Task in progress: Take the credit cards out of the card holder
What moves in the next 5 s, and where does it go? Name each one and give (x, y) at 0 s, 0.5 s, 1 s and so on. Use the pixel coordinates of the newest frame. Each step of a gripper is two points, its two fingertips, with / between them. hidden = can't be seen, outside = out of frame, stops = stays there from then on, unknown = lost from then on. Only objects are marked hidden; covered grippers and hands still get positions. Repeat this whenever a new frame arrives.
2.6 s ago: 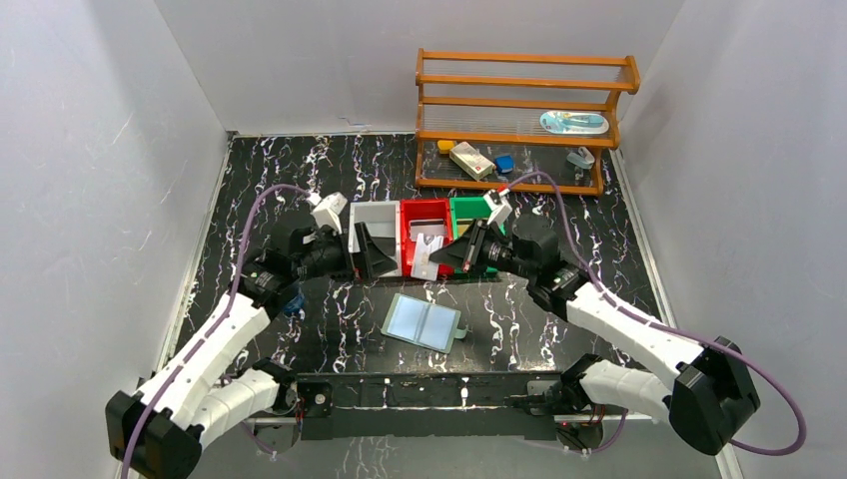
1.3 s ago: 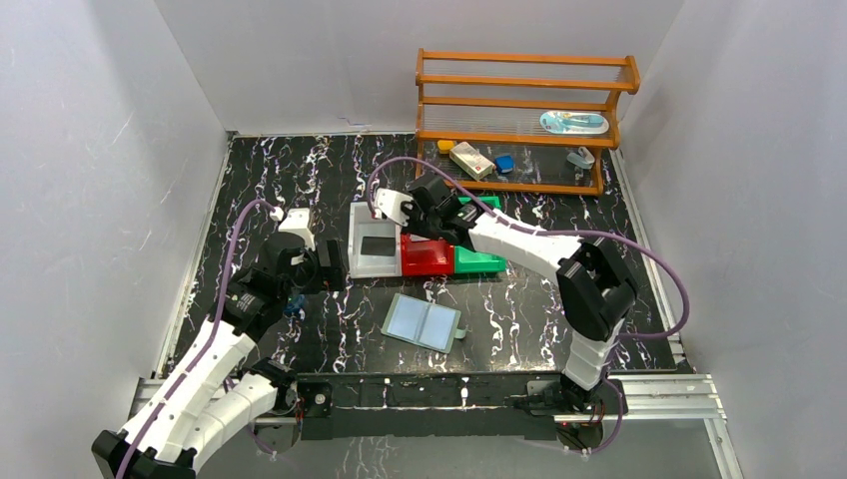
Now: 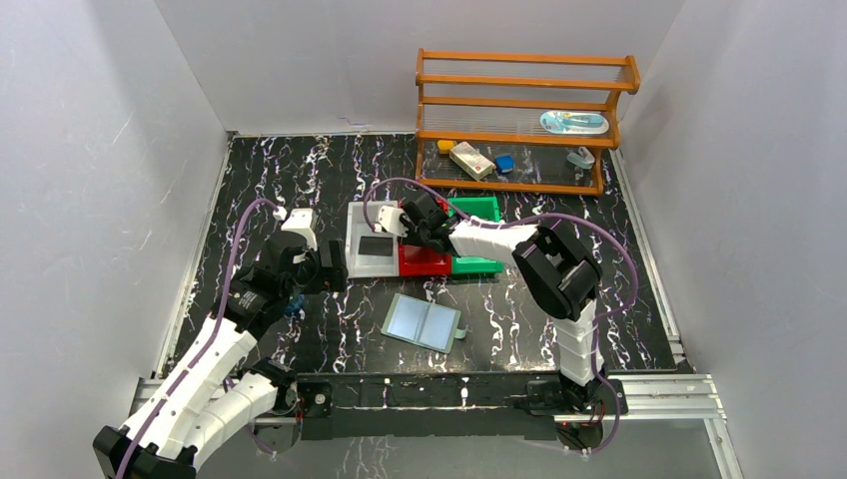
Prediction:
robot's left gripper: (304, 270)/(345, 270) (305, 270)/(346, 270) (303, 270)/(345, 269) (292, 266)/(334, 263) (283, 268)/(326, 262) stops
robot's right gripper: (426, 236)/(429, 224) (415, 214)/(436, 197) (407, 263)/(435, 263) (392, 308)/(421, 310) (388, 311)/(416, 317) (393, 317)/(420, 321) (402, 319)/(417, 321) (399, 325)/(410, 324) (382, 327)/(411, 321) (406, 321)/(440, 320) (409, 324)/(442, 324)

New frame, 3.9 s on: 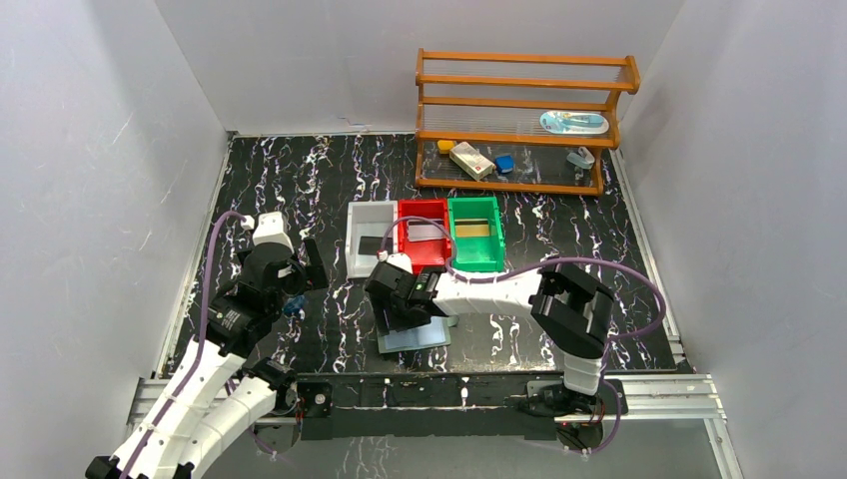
robot's left gripper: (278, 270)/(321, 262) (279, 270)/(322, 263) (280, 270)/(323, 263) (280, 270)/(323, 263) (281, 271)/(324, 264) (317, 285)/(355, 278) (345, 324)/(375, 313) (355, 333)/(375, 324) (369, 340)/(380, 334) (371, 341)/(379, 338) (379, 328)/(388, 325)
robot's right gripper: (383, 331)/(408, 325) (400, 315)/(433, 314) (408, 324)/(442, 323) (422, 324)/(441, 324) (418, 324)/(432, 324) (407, 324)/(433, 323) (404, 325)/(433, 325) (406, 327)/(437, 327) (413, 328)/(429, 327) (403, 326)/(419, 326) (412, 311)/(440, 314)

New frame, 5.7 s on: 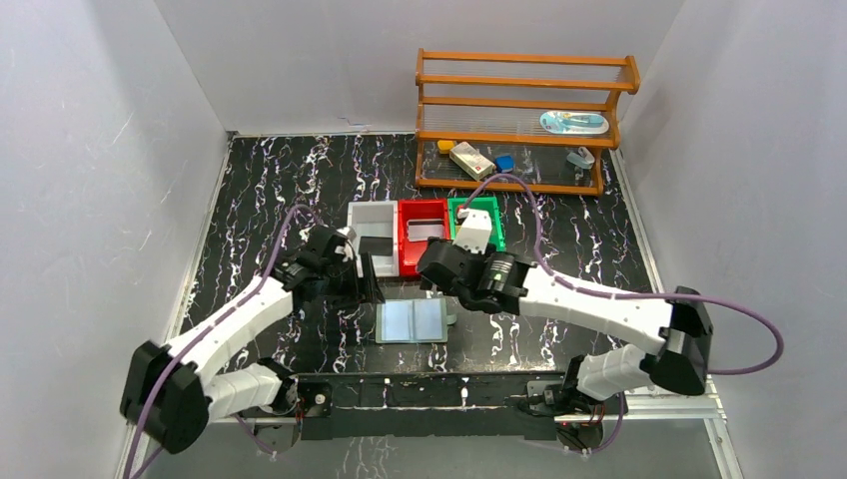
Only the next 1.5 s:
robot's left gripper: (357, 305)/(383, 299) (299, 241)/(343, 233) (236, 188)/(284, 174) (230, 200)/(276, 179)
robot's right gripper: (429, 273)/(465, 277) (443, 219)/(487, 210) (511, 149)/(552, 153) (509, 153)/(550, 158)

